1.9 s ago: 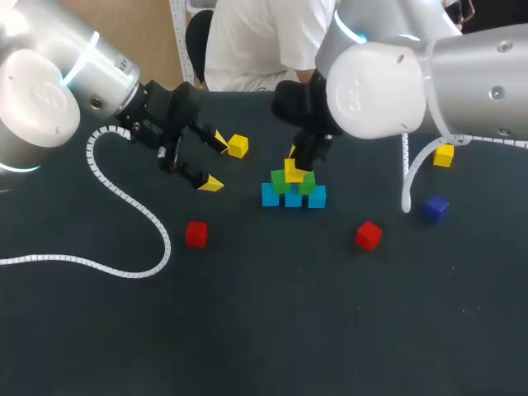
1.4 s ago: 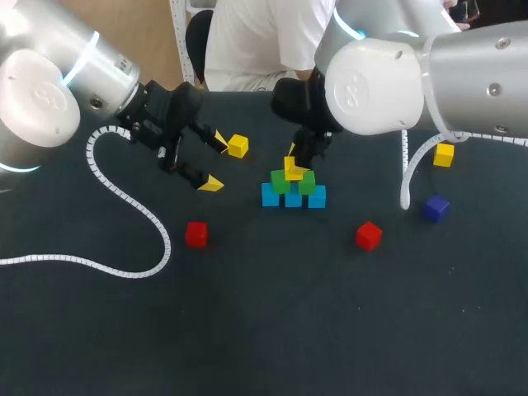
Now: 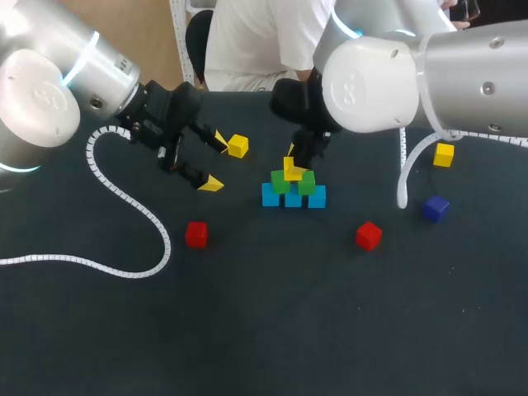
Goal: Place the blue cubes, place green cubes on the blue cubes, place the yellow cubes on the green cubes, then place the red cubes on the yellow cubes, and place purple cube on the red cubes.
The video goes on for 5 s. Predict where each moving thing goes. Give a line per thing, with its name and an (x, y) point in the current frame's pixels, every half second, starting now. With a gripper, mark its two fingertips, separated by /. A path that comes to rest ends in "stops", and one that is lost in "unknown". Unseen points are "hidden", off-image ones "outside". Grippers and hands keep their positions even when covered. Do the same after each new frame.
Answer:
robot's right gripper: (295, 172)/(294, 160) (295, 181)/(294, 148) (321, 167)/(320, 131) (368, 169)/(372, 133) (406, 174)/(413, 138) (415, 178)/(422, 141) (415, 178)/(422, 141) (445, 159)/(460, 125) (479, 166)/(485, 129) (463, 169)/(465, 133) (463, 167)/(464, 132)

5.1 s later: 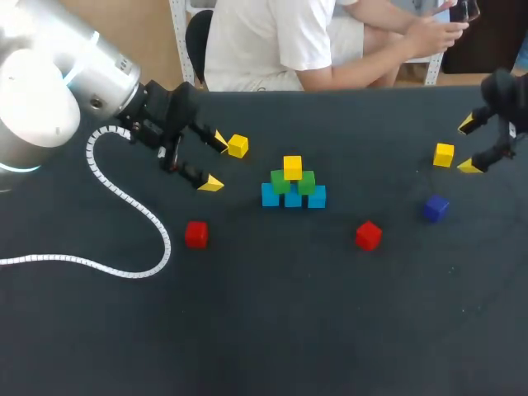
yellow cube: (444, 155) (444, 155) (444, 155) (444, 155) (444, 155) (446, 156) (450, 149) (456, 147) (461, 146) (456, 145) (445, 144)
robot's right gripper: (462, 169)/(463, 133) (460, 172)/(459, 138) (453, 171)/(451, 140) (450, 172)/(449, 142) (445, 167)/(444, 149) (445, 164)/(445, 153) (451, 157)/(450, 146) (455, 153)/(454, 141) (461, 155)/(460, 143) (461, 155)/(460, 143) (455, 147)/(453, 135)

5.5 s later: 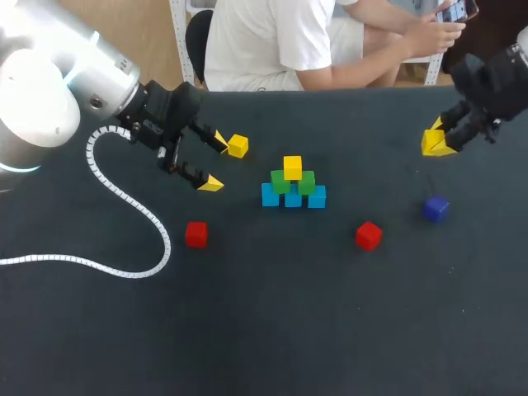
yellow cube: (433, 143) (423, 147) (421, 148) (408, 153) (380, 167) (365, 173) (355, 177) (349, 173) (347, 171) (345, 171) (331, 169)
robot's right gripper: (435, 151)/(433, 138) (421, 156)/(418, 143) (422, 156)/(419, 143) (420, 160)/(416, 147) (386, 174)/(381, 161) (361, 185)/(356, 172) (358, 185)/(353, 171) (351, 182)/(346, 169) (350, 180)/(346, 167) (348, 179)/(344, 166) (334, 178)/(330, 165)

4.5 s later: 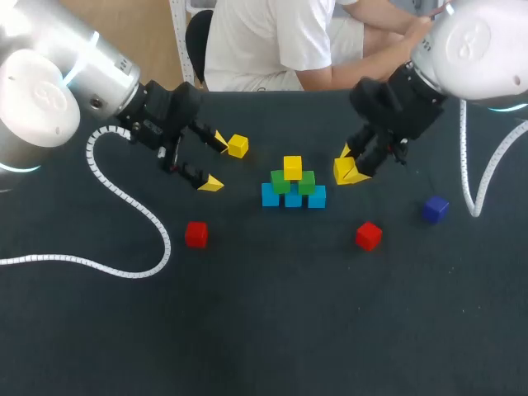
yellow cube: (345, 171) (331, 169) (324, 174) (319, 172) (317, 171) (316, 171) (315, 169) stops
robot's right gripper: (348, 179)/(344, 166) (334, 178)/(330, 165) (326, 183)/(323, 171) (319, 179)/(317, 168) (318, 179)/(316, 168) (316, 180)/(314, 168) (316, 177)/(314, 166) stops

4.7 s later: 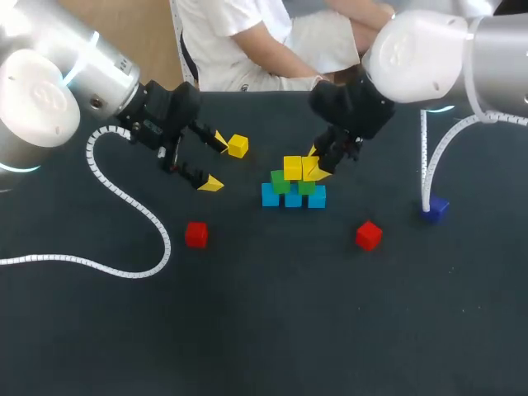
robot's left gripper: (224, 150)/(219, 186) (224, 150)/(219, 186) (224, 150)/(219, 186) (224, 150)/(219, 186) (224, 150)/(219, 186) (224, 150)/(219, 186) (223, 150)/(217, 185) (221, 128)/(212, 164) (239, 133)/(226, 164) (238, 133)/(223, 159) (243, 142)/(230, 167)
robot's right gripper: (313, 176)/(311, 165) (312, 179)/(310, 163) (318, 182)/(313, 150) (339, 167)/(336, 134) (355, 166)/(352, 132) (368, 162)/(363, 127) stops

